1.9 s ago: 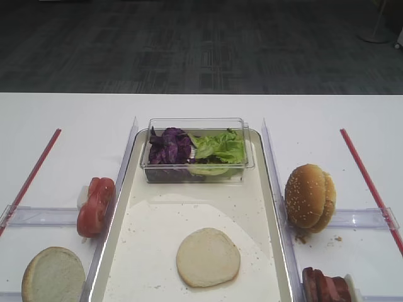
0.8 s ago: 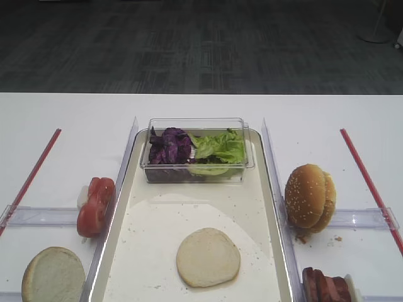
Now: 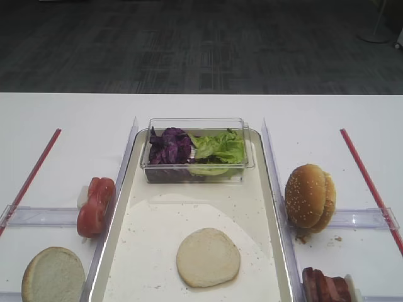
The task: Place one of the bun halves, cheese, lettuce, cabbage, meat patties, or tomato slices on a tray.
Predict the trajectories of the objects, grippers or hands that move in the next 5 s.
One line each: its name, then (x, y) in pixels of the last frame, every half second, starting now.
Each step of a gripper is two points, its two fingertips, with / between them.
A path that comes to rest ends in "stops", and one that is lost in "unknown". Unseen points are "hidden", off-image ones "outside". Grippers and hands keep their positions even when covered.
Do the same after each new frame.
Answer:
robot's right gripper: outside outside outside outside (370, 170)/outside (344, 147)/(383, 149) (344, 148)/(384, 151) (316, 139)/(353, 143) (245, 127)/(280, 129) (195, 139)/(230, 137) (196, 149)/(226, 146)

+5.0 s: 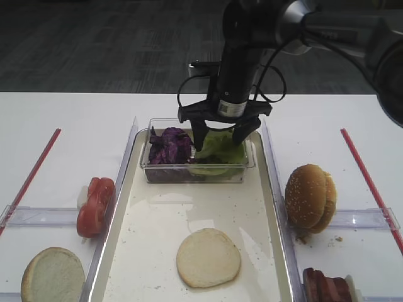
green lettuce leaf: (219, 145) (219, 147) (219, 147) (219, 147) (219, 142) (216, 131) (220, 127) (242, 142) (263, 157) (264, 177) (237, 199)
robot's right gripper: (196, 149)/(226, 146) (199, 153)/(224, 150) (208, 152)/(220, 150) (213, 151)/(216, 151) (213, 143)/(216, 143) (207, 118)/(210, 118) (204, 118)/(207, 118) (224, 127)/(227, 127) (257, 157)/(261, 157) (258, 169)/(261, 168) (219, 195)/(223, 194)

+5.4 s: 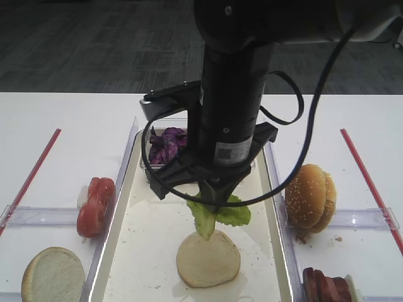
green lettuce leaf: (217, 215) (212, 218) (211, 238) (212, 245) stops
robot's right gripper: (204, 214)/(207, 212) (198, 218)/(202, 216) (196, 219)/(203, 216) (181, 228)/(216, 208) (181, 228)/(216, 208) (187, 223)/(221, 204) (255, 166)/(288, 161) (338, 140)/(373, 141) (362, 137)/(397, 137) (382, 151)/outside outside

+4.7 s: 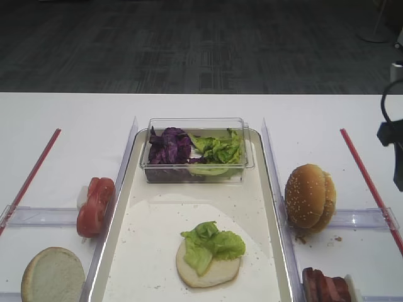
robot's right gripper: (401, 183)/outside outside outside outside stops

